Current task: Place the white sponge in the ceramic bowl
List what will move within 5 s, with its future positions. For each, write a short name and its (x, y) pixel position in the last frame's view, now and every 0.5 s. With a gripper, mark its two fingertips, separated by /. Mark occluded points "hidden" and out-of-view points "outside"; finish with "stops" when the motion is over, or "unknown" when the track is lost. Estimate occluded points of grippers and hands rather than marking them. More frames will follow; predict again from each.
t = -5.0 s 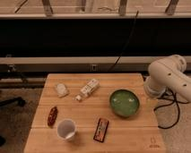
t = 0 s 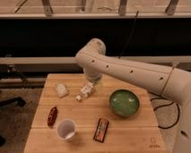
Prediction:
robot's right gripper: (100, 95)/(88, 79) (94, 93)/(83, 77) (92, 92)/(80, 77) (90, 92)/(78, 76) (88, 91)/(76, 77) (85, 92)/(74, 77) (84, 92)/(72, 78) (82, 93)/(71, 79) (81, 93)/(70, 80) (79, 94)/(67, 81) (75, 94)/(63, 82)

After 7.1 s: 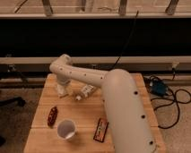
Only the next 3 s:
robot's right gripper: (70, 95)/(58, 84) (69, 95)/(54, 87) (68, 92)/(51, 90) (68, 92)/(58, 91) (64, 94)/(63, 94) (66, 92)/(65, 92) (68, 91)/(66, 90)

